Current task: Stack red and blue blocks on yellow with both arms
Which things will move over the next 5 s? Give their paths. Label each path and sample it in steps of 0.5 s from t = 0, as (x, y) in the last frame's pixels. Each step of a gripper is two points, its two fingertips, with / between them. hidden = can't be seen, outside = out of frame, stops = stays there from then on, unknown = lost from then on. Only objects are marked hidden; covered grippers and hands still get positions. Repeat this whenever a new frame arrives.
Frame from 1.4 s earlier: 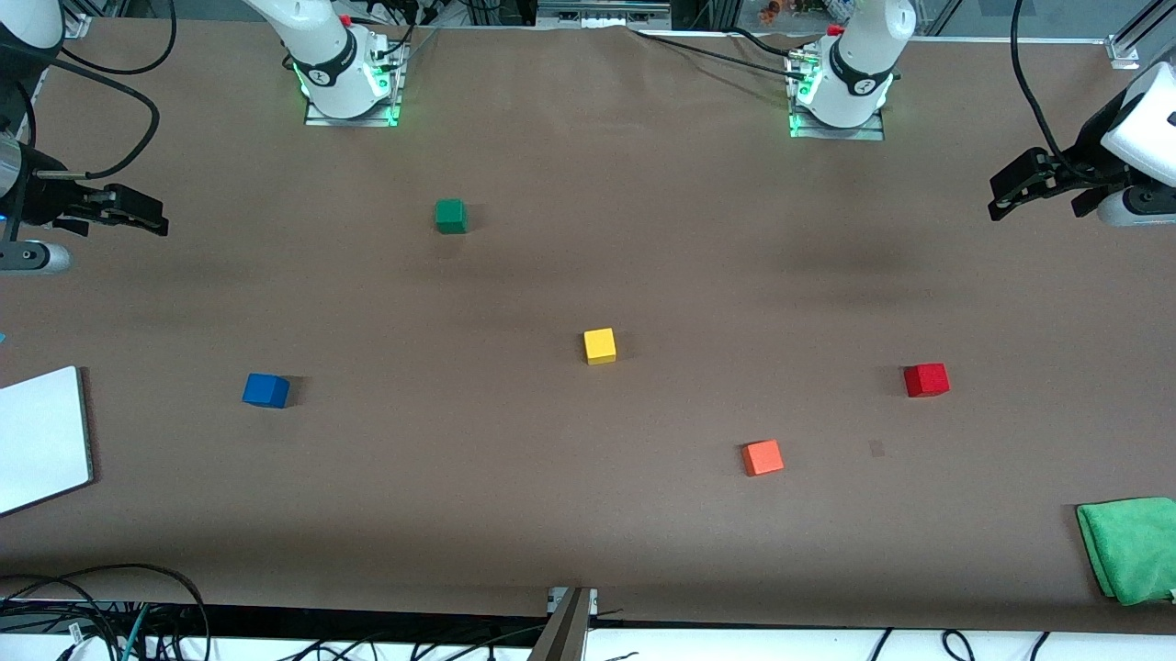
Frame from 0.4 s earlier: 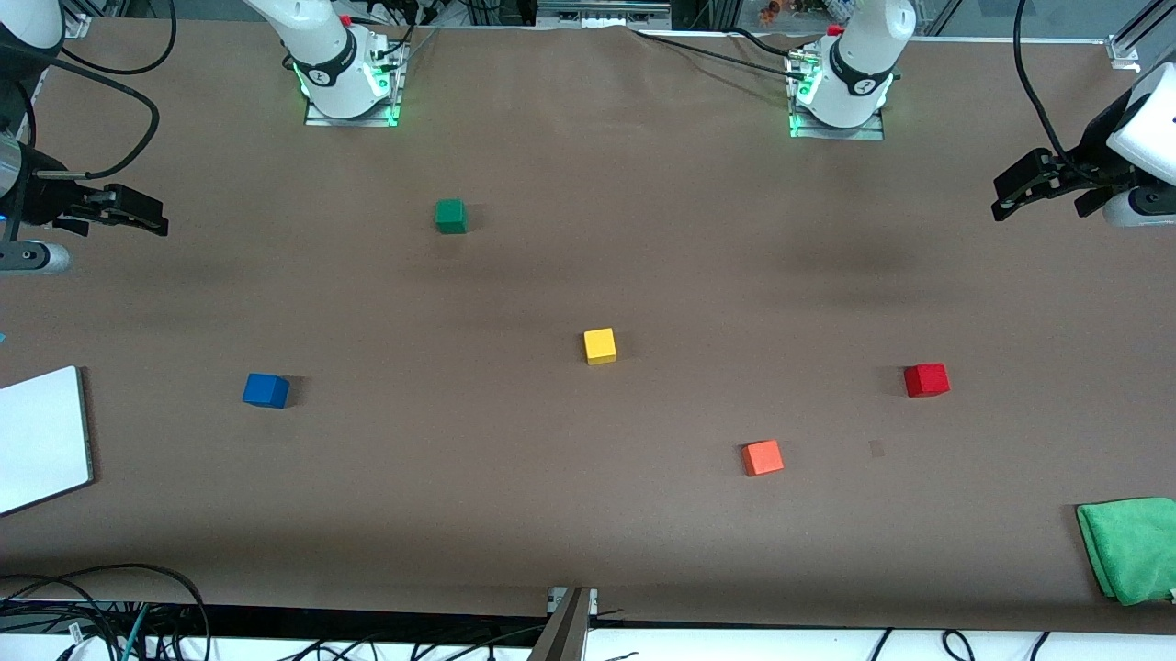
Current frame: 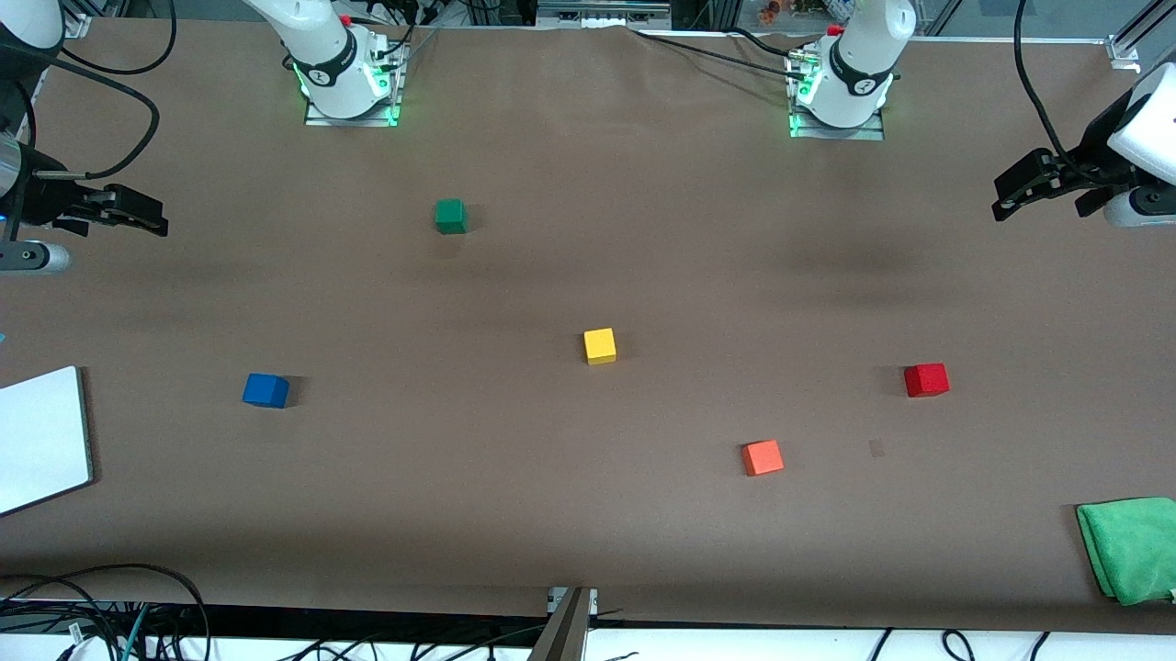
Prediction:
robot's left gripper: (998, 214)/(1074, 210) (1000, 214)/(1076, 210) (1000, 214)/(1076, 210) (999, 214)/(1075, 210) (962, 206)/(1039, 207) (978, 209)/(1056, 207) (982, 211)/(1056, 207) (995, 239)/(1070, 232) (989, 275)/(1059, 267) (969, 322)/(1030, 315) (929, 362)/(982, 357)
robot's right gripper: (89, 229)/(162, 229) (88, 230)/(161, 230) (90, 231)/(163, 231) (91, 231)/(163, 231) (105, 247)/(175, 247) (114, 267)/(182, 268) (121, 279)/(188, 279) (118, 295)/(184, 296) (117, 300)/(183, 302) (115, 304)/(182, 305) (114, 311)/(180, 312)

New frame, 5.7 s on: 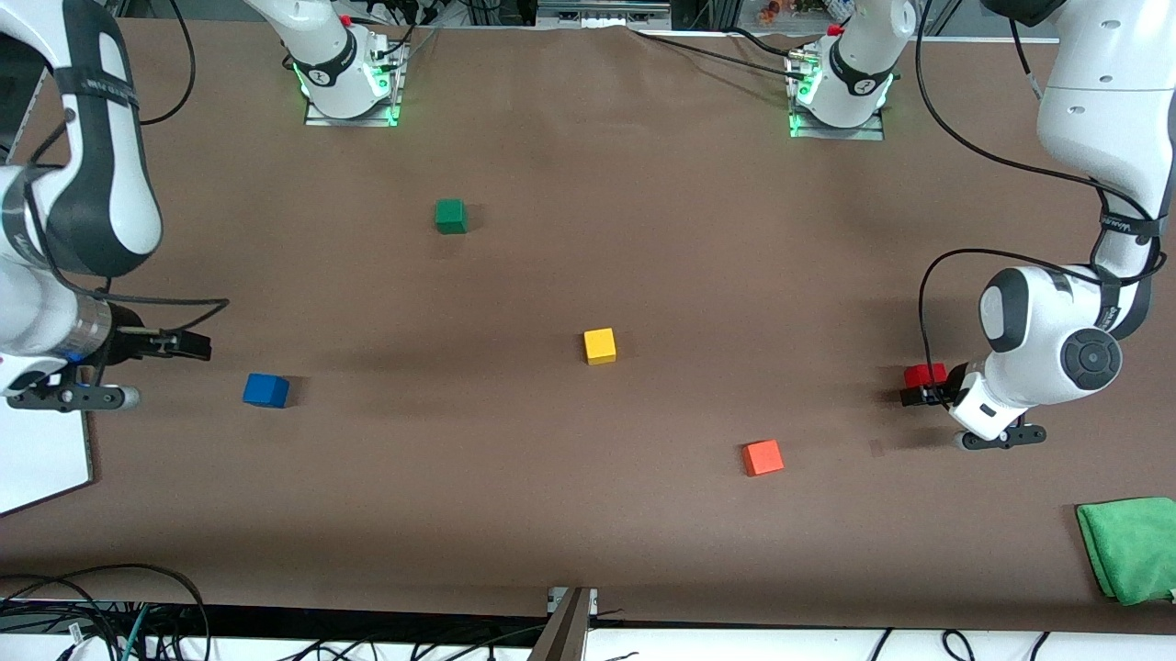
red block: (926, 380) (926, 380) (926, 380) (922, 378) (890, 379) (816, 370) (726, 355) (643, 342) hidden hidden hidden
robot's left gripper: (905, 400)/(953, 395) (902, 393)/(949, 387) (913, 387)/(946, 385) (907, 386)/(936, 386) (876, 388)/(908, 393) (804, 380)/(836, 386) (704, 361)/(736, 364) (631, 347)/(661, 350) (598, 345)/(628, 345) (586, 351)/(616, 349) (585, 352)/(614, 349)
robot's right gripper: (142, 352)/(204, 353) (180, 381)/(237, 382) (204, 389)/(257, 389) (225, 382)/(275, 384) (233, 380)/(282, 382) (234, 386)/(283, 388) (235, 388)/(282, 390) (247, 389)/(275, 391) (248, 392)/(277, 393) (241, 401)/(271, 402) (242, 405)/(273, 405)

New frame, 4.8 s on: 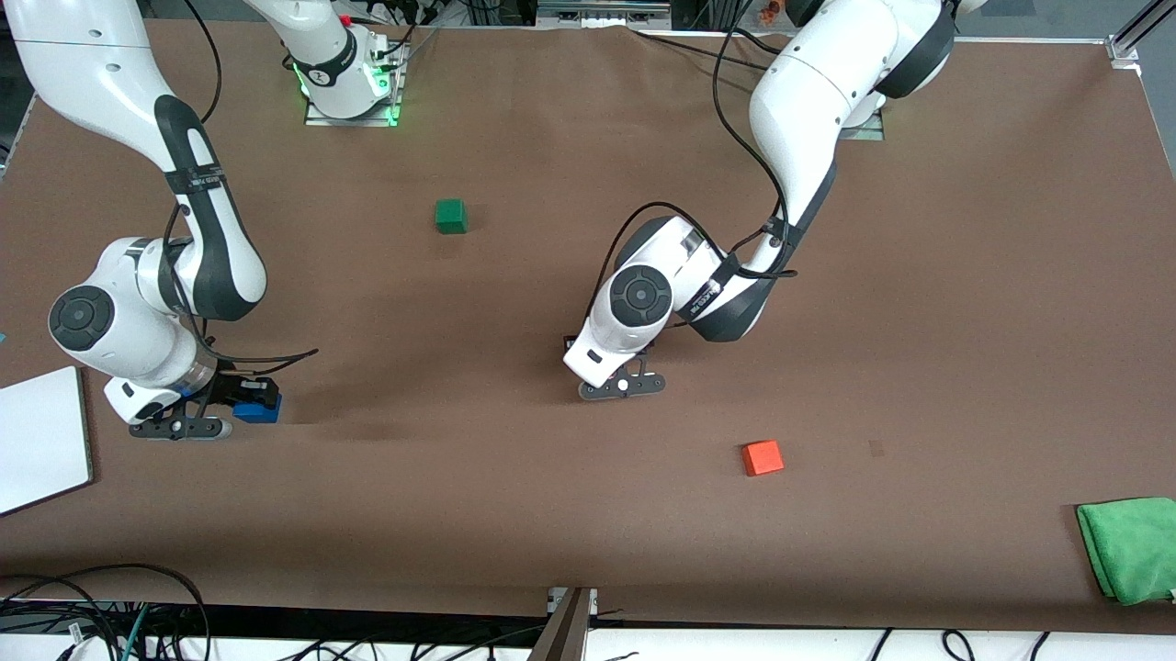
blue block: (257, 404) (263, 406) (269, 407) (275, 408) (294, 407) (346, 399) (430, 377) (505, 338) (572, 319) (589, 331) (600, 340)
robot's left gripper: (585, 352)/(615, 349) (586, 352)/(615, 349) (587, 352)/(616, 349) (570, 347)/(619, 343) (595, 344)/(649, 337) (705, 345)/(765, 329) (905, 297)/(975, 288) (947, 225)/(1019, 216) (981, 243)/(1051, 230) (997, 223)/(1070, 209) (995, 227)/(1067, 213)
robot's right gripper: (240, 403)/(270, 404) (246, 406)/(277, 406) (250, 406)/(280, 405) (258, 406)/(288, 405) (273, 406)/(303, 405) (333, 399)/(363, 399) (416, 375)/(447, 374) (486, 332)/(520, 330) (553, 314)/(587, 309) (573, 333)/(606, 327) (578, 340)/(610, 334)

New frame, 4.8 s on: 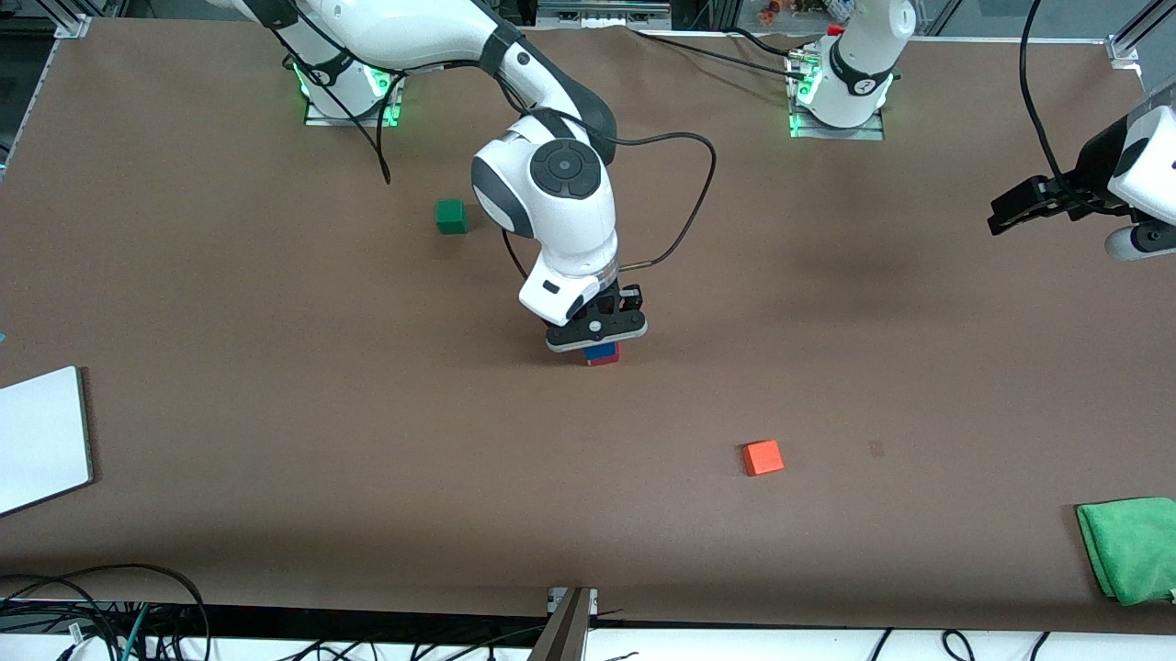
robot's left gripper: (993, 227)/(1065, 213) (1004, 229)/(1076, 214) (997, 228)/(1069, 214) (989, 227)/(1062, 215) (992, 237)/(1066, 225) (987, 237)/(1060, 225) (985, 237)/(1059, 225) (984, 237)/(1057, 226) (980, 236)/(1054, 226) (975, 236)/(1049, 226) (969, 235)/(1044, 226)
robot's right gripper: (579, 340)/(612, 334) (574, 338)/(606, 333) (578, 335)/(609, 329) (584, 330)/(615, 324) (585, 333)/(616, 326) (581, 336)/(620, 328) (567, 324)/(620, 314) (459, 331)/(522, 319) (267, 345)/(340, 333) (103, 290)/(177, 294) (100, 241)/(174, 246)

